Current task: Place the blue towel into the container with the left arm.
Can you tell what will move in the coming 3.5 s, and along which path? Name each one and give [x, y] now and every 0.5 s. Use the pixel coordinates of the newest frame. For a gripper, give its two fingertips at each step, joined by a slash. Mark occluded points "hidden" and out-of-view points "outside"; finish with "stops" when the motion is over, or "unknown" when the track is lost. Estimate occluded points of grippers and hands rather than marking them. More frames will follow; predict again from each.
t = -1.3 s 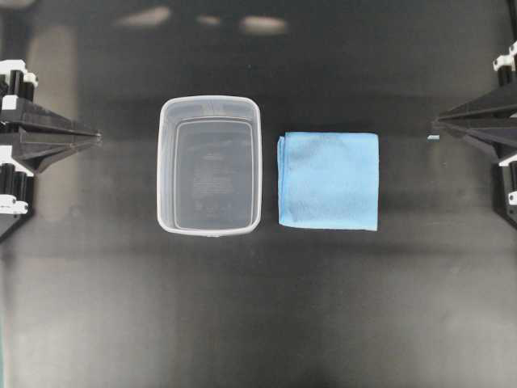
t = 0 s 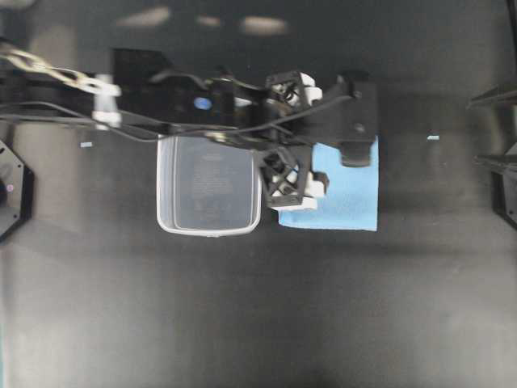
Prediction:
blue folded towel: [329, 181] [330, 182] [332, 183] [286, 175] [240, 166] [212, 161] [213, 163] [213, 166]
left gripper: [326, 111]/[327, 183] [326, 138]/[328, 178] [327, 165]/[328, 174] [275, 156]/[275, 165] [222, 148]/[221, 157] [191, 138]/[191, 154] [195, 124]/[197, 167] [197, 114]/[201, 181]

